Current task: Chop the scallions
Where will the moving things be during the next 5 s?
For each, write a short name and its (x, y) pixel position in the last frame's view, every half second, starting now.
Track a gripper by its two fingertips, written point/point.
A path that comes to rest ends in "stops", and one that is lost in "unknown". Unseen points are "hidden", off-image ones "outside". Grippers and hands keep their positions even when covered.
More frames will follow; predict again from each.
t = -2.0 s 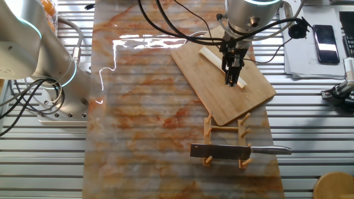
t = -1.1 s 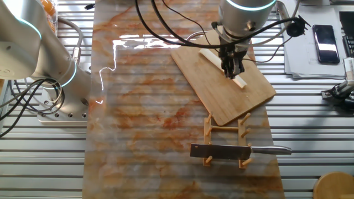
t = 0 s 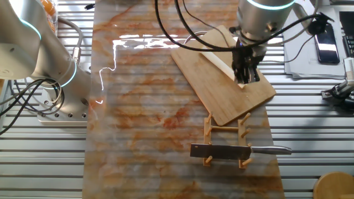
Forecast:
gripper: (238, 82)/(238, 82) (243, 103)/(243, 103) (249, 105)/(249, 105) (246, 107)/(246, 107) (246, 108)/(246, 108) (247, 110)/(247, 110) (244, 135)/(244, 135) (243, 136)/(243, 142) (243, 137)/(243, 143) (239, 142)/(239, 148) (235, 143)/(236, 150)

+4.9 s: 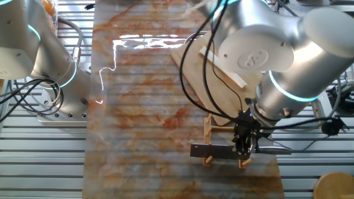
gripper: (235, 142)/(236, 148) (232, 145)/(233, 151) (229, 148)/(229, 154) (228, 149)/(229, 155) (230, 152)/(230, 158) (232, 154)/(233, 156) (232, 156)/(232, 156) (231, 153)/(232, 159) (231, 154)/(232, 159) (232, 157)/(232, 158) (235, 154)/(235, 155)

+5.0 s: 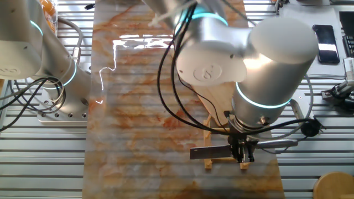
steel kitchen knife: (241, 149) (246, 136) (247, 115) (251, 80) (248, 74) (248, 72) (249, 68) (248, 55) (248, 54) (254, 52) (260, 50)
gripper: (235, 154)/(235, 155) (240, 140)/(240, 140) (240, 117)/(240, 118) (244, 88)/(244, 89) (240, 80)/(240, 80) (240, 80)/(241, 81) (241, 77)/(242, 77) (243, 57)/(243, 58) (247, 58)/(247, 58) (253, 55)/(254, 55) (256, 58)/(257, 58)

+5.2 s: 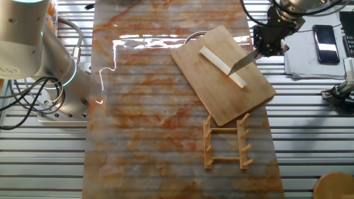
steel kitchen knife: (263, 49) (262, 50) (256, 60) (254, 62) (249, 62) (246, 64) (244, 65) (242, 66) (238, 69) stops
gripper: (256, 57)/(257, 58) (256, 58)/(256, 58) (251, 65)/(251, 65) (248, 67)/(248, 68) (244, 68)/(244, 68) (241, 68)/(241, 68) (239, 70)/(240, 71) (237, 72)/(237, 72) (233, 74)/(233, 75) (230, 77)/(230, 77) (236, 74)/(236, 75)

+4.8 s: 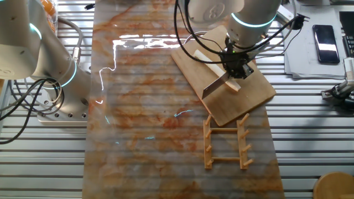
steel kitchen knife: (235, 72) (242, 66) (238, 66) (229, 71) (234, 72) (245, 69) (252, 66) (248, 67) (242, 70) (244, 70) (247, 68)
white scallion stalk: (217, 71) (222, 67) (221, 67) (213, 70) (216, 70) (224, 69) (228, 67) (227, 67) stops
gripper: (232, 76)/(232, 76) (239, 70)/(239, 70) (235, 72)/(235, 72) (225, 76)/(225, 76) (231, 77)/(231, 77) (243, 74)/(243, 74) (247, 71)/(247, 72) (243, 73)/(244, 73) (237, 77)/(237, 77) (239, 75)/(240, 75) (245, 72)/(245, 72)

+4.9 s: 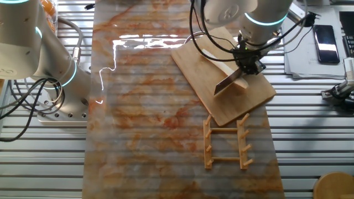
steel kitchen knife: (247, 68) (247, 68) (247, 68) (239, 74) (238, 75) (243, 73) (245, 67) (244, 59) (241, 56) (235, 58) (231, 61)
gripper: (242, 73)/(242, 73) (247, 70)/(247, 71) (245, 71)/(245, 72) (236, 78)/(236, 78) (232, 80)/(232, 80) (237, 78)/(237, 79) (241, 76)/(241, 77) (239, 66)/(239, 66) (238, 62)/(238, 62) (236, 62)/(236, 62) (227, 65)/(227, 66)

